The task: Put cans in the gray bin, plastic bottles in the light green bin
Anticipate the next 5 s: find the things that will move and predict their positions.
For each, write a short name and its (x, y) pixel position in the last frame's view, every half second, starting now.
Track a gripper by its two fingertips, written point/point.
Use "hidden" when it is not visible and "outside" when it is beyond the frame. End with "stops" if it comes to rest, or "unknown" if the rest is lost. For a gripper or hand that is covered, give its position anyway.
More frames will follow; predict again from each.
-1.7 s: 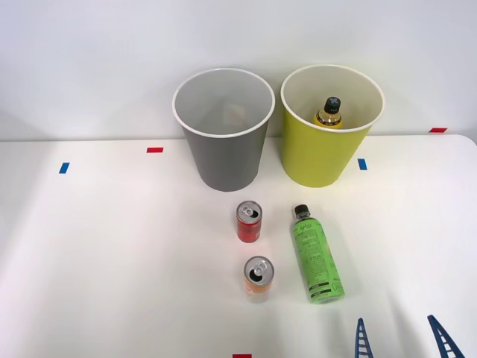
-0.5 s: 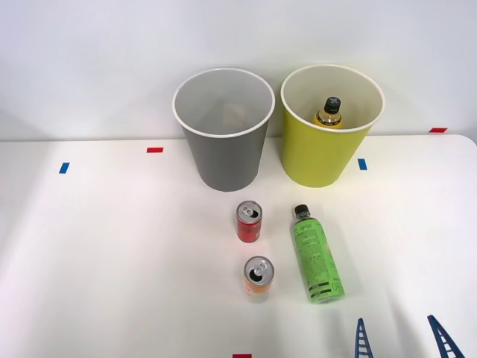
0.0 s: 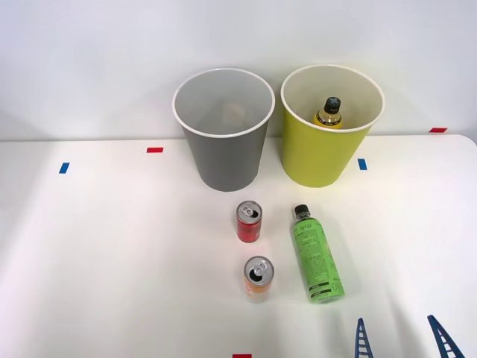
robot's right gripper: (364, 322)/(429, 320) (364, 322)/(429, 320) (364, 322)/(429, 320) (364, 322)/(429, 320) (364, 322)/(429, 320) (370, 318)/(430, 315) (370, 318)/(419, 304) (359, 283)/(406, 271) (334, 252)/(379, 246) (313, 238)/(356, 240) (302, 237)/(347, 240)

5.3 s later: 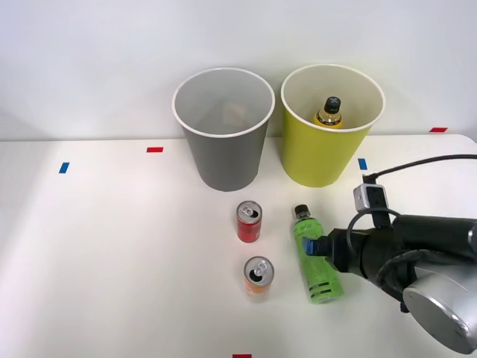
green plastic bottle: (317, 256) (317, 256) (317, 256) (317, 256) (317, 256) (313, 256) (309, 240) (317, 227) (311, 198) (309, 151) (322, 105)
robot's right gripper: (306, 240)/(353, 242) (294, 238)/(341, 243) (299, 241)/(345, 246) (292, 237)/(337, 243) (290, 238)/(332, 244) (304, 238)/(315, 239) (298, 219)/(308, 219) (300, 201)/(310, 200) (292, 169)/(302, 168) (293, 116)/(303, 117) (313, 66)/(322, 69)

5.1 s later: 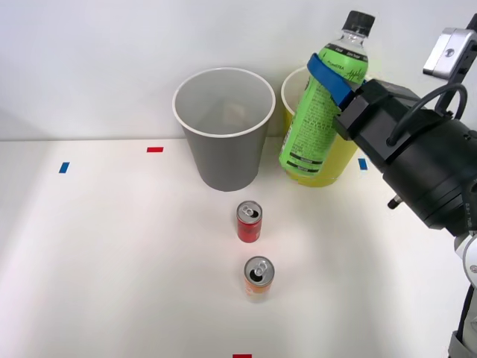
green plastic bottle: (324, 99) (333, 58) (332, 46) (332, 35) (327, 43) (313, 101) (312, 128) stops
yellow plastic bottle: hidden (323, 136) (323, 136) (323, 136) (325, 137) (332, 137) (336, 137) stops
robot's right gripper: (318, 58)/(327, 61) (332, 16)/(340, 20) outside outside outside outside (316, 3)/(359, 16) (322, 39)/(370, 43) (344, 110)/(395, 109) (371, 159)/(423, 163) (378, 180)/(430, 188)

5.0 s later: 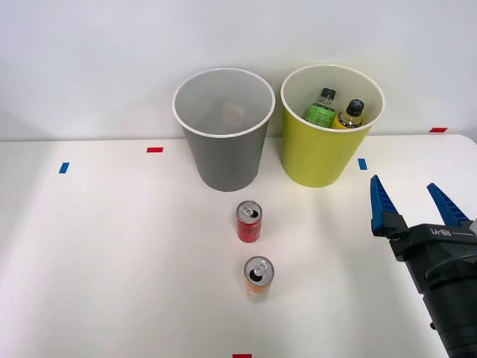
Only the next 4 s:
robot's right gripper: (378, 180)/(430, 188) (378, 190)/(437, 194) (366, 210)/(423, 216) (355, 259)/(416, 254) (345, 287)/(405, 279) (346, 302)/(407, 296) stops

